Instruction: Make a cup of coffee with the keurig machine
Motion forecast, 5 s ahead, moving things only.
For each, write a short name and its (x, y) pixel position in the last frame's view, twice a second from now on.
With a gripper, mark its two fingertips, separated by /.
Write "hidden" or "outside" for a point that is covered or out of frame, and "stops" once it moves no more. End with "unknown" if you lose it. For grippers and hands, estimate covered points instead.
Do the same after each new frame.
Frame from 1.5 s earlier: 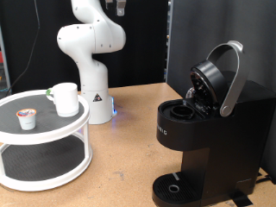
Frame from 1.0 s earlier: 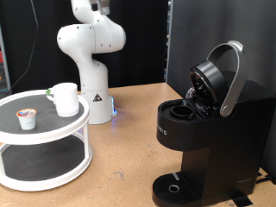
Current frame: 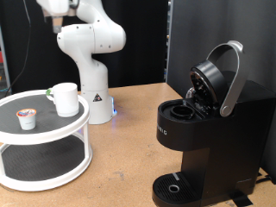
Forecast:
gripper: (83, 20)/(75, 16) (51, 34)/(45, 26) (43, 35)/(37, 28) (29, 47)/(28, 40) (29, 53)/(27, 45) (34, 73)/(30, 64) (33, 88)/(30, 78) (36, 97)/(32, 87) (34, 104)/(30, 93) (32, 110)/(29, 100) (30, 108)/(30, 107)

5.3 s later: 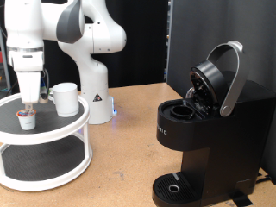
white coffee pod with orange rim: (27, 119) (27, 119) (27, 119) (27, 119) (27, 119) (27, 117) (27, 108) (27, 93) (48, 85) (73, 81) (93, 78)
gripper: (29, 108)/(29, 107) (29, 109)/(28, 107) (29, 112)/(28, 104) (31, 120)/(28, 109) (30, 122)/(29, 111) (30, 122)/(28, 111) (29, 119)/(29, 113) (29, 103)/(28, 96) (30, 90)/(29, 84) (58, 84)/(59, 80) (73, 81)/(74, 77)

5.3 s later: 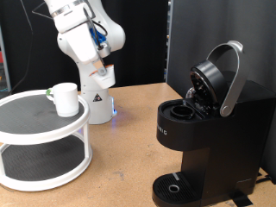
white coffee pod with orange rim: (103, 77) (136, 72) (141, 72) (151, 75) (158, 77) (167, 81) (178, 92) (183, 103) (182, 104) (181, 106) (181, 108)
gripper: (94, 77)/(95, 73) (110, 73)/(110, 72) (140, 71)/(140, 71) (143, 71)/(143, 70) (152, 74)/(152, 73) (155, 76)/(154, 75) (172, 81)/(171, 80) (181, 93)/(179, 91) (184, 100)/(183, 99) (182, 103)/(180, 102) (182, 103)/(180, 102)

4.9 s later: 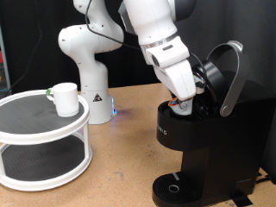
gripper: (182, 103)/(180, 102) (183, 108)/(176, 102) (184, 113)/(173, 101) (186, 111)/(176, 100) (192, 103)/(180, 93) (187, 105)/(174, 94) (182, 104)/(167, 93) (177, 99)/(162, 90) (180, 96)/(170, 89) (181, 89)/(173, 83) (181, 90)/(172, 83)

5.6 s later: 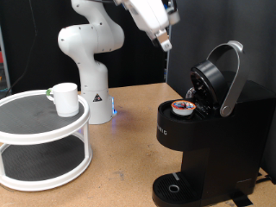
gripper: (175, 75)/(168, 69) (164, 41)/(156, 39) (162, 31)/(154, 29) (190, 32)/(177, 30) (214, 35)/(198, 34) (230, 36)/(212, 34) (235, 35)/(227, 35) (236, 36)/(236, 36) (243, 42)/(242, 42) (236, 40)/(236, 40) (232, 44)/(232, 44)

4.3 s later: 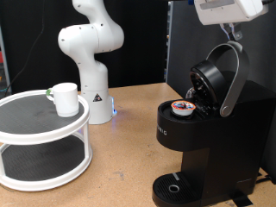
black Keurig lid with silver handle: (218, 81) (219, 81) (218, 81) (218, 81) (218, 81) (218, 80) (211, 81) (202, 87) (196, 93) (193, 99) (193, 103)
gripper: (241, 40)/(241, 40) (234, 42)/(234, 42) (234, 43)/(234, 43) (236, 36)/(236, 36) (238, 38)/(238, 38) (238, 41)/(238, 41) (234, 45)/(234, 45) (213, 44)/(213, 44) (187, 56)/(187, 56) (174, 67)/(174, 67) (159, 91)/(159, 91)

